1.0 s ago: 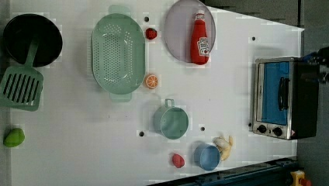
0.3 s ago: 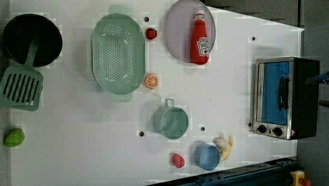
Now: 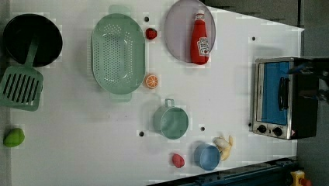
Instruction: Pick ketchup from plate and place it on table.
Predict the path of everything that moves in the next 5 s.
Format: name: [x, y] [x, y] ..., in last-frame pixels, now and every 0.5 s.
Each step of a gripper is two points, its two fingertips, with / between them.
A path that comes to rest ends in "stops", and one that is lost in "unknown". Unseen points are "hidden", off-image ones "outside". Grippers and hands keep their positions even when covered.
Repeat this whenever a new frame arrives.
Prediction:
red ketchup bottle: [199, 40] [199, 40] [199, 40] [199, 40] [199, 40] [198, 40] [201, 40] [205, 41] [228, 36] [281, 31] [283, 68]
black robot gripper: [288, 72]/[300, 94] [238, 73]/[256, 87] [222, 62]/[239, 70] [211, 47]/[229, 52] [200, 42]/[218, 46] [188, 43]/[208, 45] [188, 43]/[208, 45] [192, 43]/[212, 45] [215, 37]/[236, 40] [267, 28]/[292, 35] [267, 66]/[291, 73]

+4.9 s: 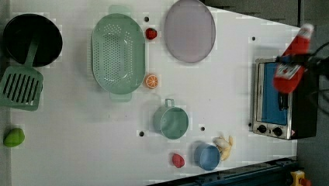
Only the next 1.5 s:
red ketchup bottle: [292, 62] [254, 88] [228, 99] [215, 100]
black robot gripper: [276, 60]/[300, 67] [241, 87]/[262, 91] [217, 98]/[235, 102] [218, 95]/[235, 99]

